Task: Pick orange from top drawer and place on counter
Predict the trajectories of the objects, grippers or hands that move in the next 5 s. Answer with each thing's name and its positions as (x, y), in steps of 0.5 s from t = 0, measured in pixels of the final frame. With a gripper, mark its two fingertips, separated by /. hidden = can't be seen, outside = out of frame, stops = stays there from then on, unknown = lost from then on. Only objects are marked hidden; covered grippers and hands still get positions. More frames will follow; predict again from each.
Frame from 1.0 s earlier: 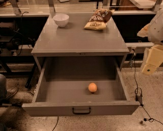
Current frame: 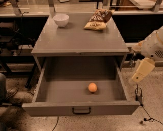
robot gripper: (130, 82)/(132, 48) (125, 86)/(128, 56) (120, 90)/(125, 63) (115, 92)/(119, 66) (107, 93)/(112, 68) (98, 93)/(104, 68) (92, 95)/(98, 70) (89, 97)/(95, 73) (87, 99)/(92, 75) (87, 100)/(92, 76) (88, 97)/(93, 78)

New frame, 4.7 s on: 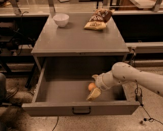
orange: (92, 88) (93, 87) (94, 87) (106, 76) (119, 60) (118, 55) (115, 50) (112, 45) (108, 40) (106, 38) (104, 38)
robot gripper: (87, 100)/(92, 76) (89, 96)/(93, 79) (91, 92)/(95, 81) (102, 81)/(105, 71) (115, 66)/(117, 55) (113, 60)/(117, 50) (111, 54)/(114, 45) (107, 49)/(111, 41) (104, 43)/(108, 36) (101, 41)/(106, 35) (99, 40)/(104, 34)

